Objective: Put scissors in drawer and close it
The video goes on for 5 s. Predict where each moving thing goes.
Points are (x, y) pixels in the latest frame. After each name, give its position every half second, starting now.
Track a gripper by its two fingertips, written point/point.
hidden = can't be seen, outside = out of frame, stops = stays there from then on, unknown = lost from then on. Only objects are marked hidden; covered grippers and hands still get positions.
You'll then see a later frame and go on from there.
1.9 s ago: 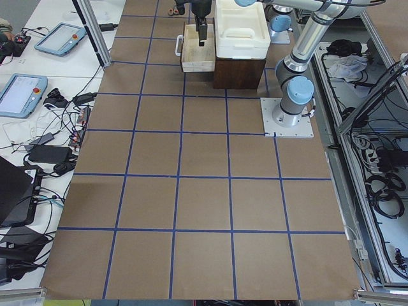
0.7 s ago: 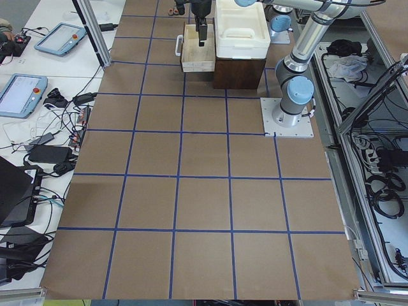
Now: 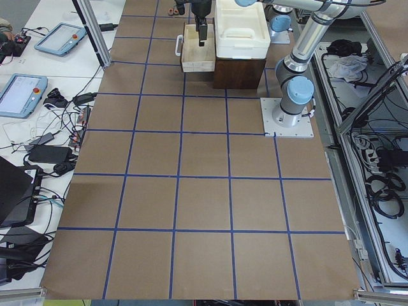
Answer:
robot's right gripper: outside outside outside outside outside outside outside outside outside (177, 4)/(166, 2) (175, 5)/(165, 4)

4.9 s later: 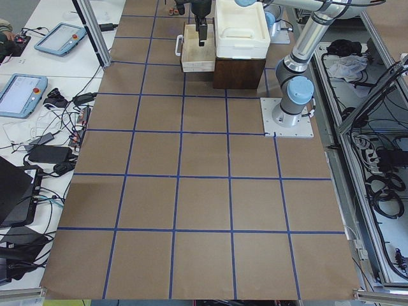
orange-handled scissors: (173, 10) (173, 10) (172, 7) (171, 4) (170, 1) hidden hidden (182, 13) (189, 26) (195, 40) (197, 44)
robot's right gripper: (175, 5)/(165, 3) (177, 7)/(166, 6) (176, 8)/(168, 7) (174, 7)/(170, 6) outside outside (178, 1)/(172, 0) (185, 16)/(180, 15) (191, 30)/(185, 29) (197, 39)/(192, 39) (200, 42)/(194, 42)

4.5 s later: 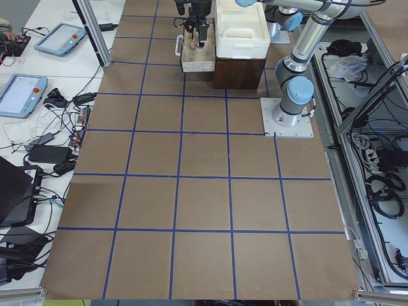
orange-handled scissors: (196, 41) (197, 44) (198, 48) (200, 51) stops
robot's left gripper: (201, 47)/(198, 33) (202, 47)/(198, 33) (203, 47)/(200, 33) (208, 49)/(205, 36) (208, 52)/(205, 38) (202, 55)/(199, 41) (189, 54)/(186, 40) (177, 48)/(176, 35) (168, 51)/(168, 39) (167, 55)/(166, 43) (167, 58)/(166, 46)
robot's right gripper: (198, 40)/(192, 39) (200, 42)/(194, 42) (203, 45)/(195, 45) (200, 38)/(189, 36) (191, 16)/(179, 9) (186, 3)/outside outside outside outside stops

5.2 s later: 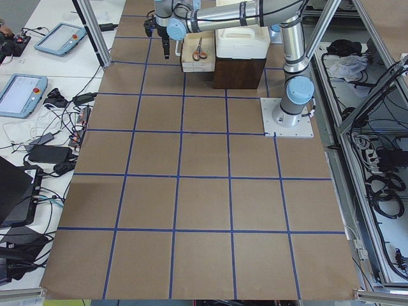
orange-handled scissors: (200, 51) (200, 51) (200, 51) (200, 51) (200, 51) (202, 51) (204, 51) (209, 51) hidden hidden hidden
wooden drawer with white handle: (198, 48) (198, 48) (198, 48) (198, 48) (198, 48) (201, 48) (204, 48) (209, 48) (214, 48) (218, 48) (222, 48)
robot's left gripper: (167, 59)/(166, 47) (167, 61)/(165, 50) (169, 63)/(167, 52) (172, 64)/(170, 53) (175, 63)/(173, 53) (177, 63)/(175, 53) (180, 63)/(178, 52) (186, 62)/(184, 52) (190, 62)/(188, 52) (196, 62)/(193, 52) (201, 62)/(197, 53)

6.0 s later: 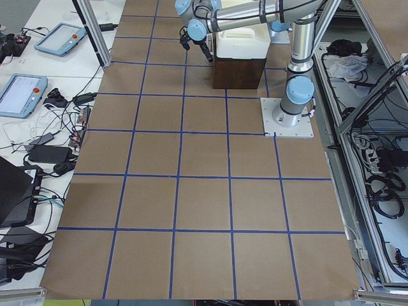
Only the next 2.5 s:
robot's left gripper: (211, 62)/(206, 52) (214, 62)/(208, 53) (209, 61)/(204, 52) (195, 58)/(192, 46) (188, 50)/(187, 38) (194, 38)/(193, 26)

